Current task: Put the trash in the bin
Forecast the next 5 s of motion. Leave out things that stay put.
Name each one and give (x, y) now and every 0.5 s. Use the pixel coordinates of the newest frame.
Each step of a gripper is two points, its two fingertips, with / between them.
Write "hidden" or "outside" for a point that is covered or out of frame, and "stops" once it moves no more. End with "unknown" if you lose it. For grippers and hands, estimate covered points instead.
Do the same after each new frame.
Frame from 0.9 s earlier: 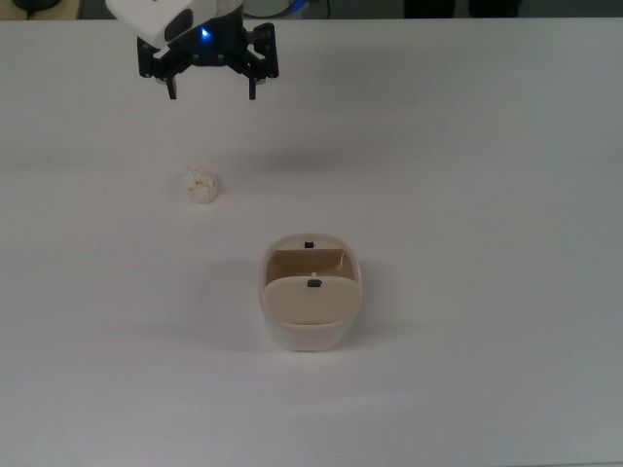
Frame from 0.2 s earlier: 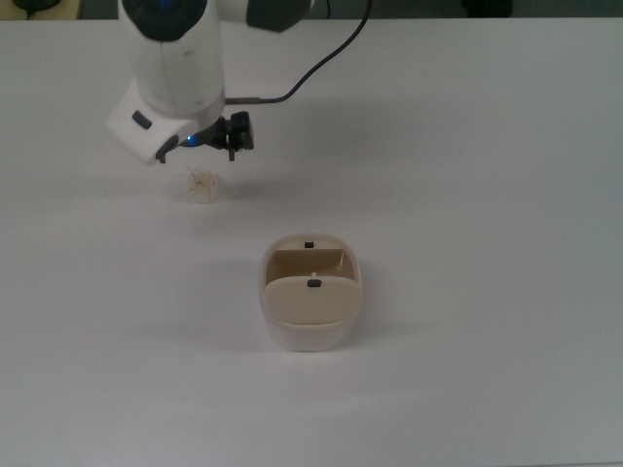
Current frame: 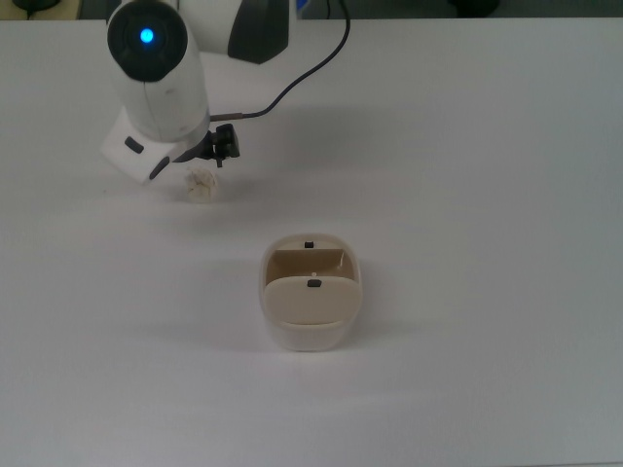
crumpled white paper ball: (201, 185) (201, 185) (198, 191) (199, 191) (241, 217) (285, 264) (293, 282) stops
gripper: (159, 169)/(219, 163) (165, 183)/(218, 171) (183, 189)/(214, 181) (179, 196)/(204, 190) (228, 219)/(257, 212) (267, 257)/(317, 244) (248, 226)/(313, 214) (201, 118)/(272, 112) (173, 59)/(246, 71) (175, 56)/(248, 64) (172, 56)/(245, 63)

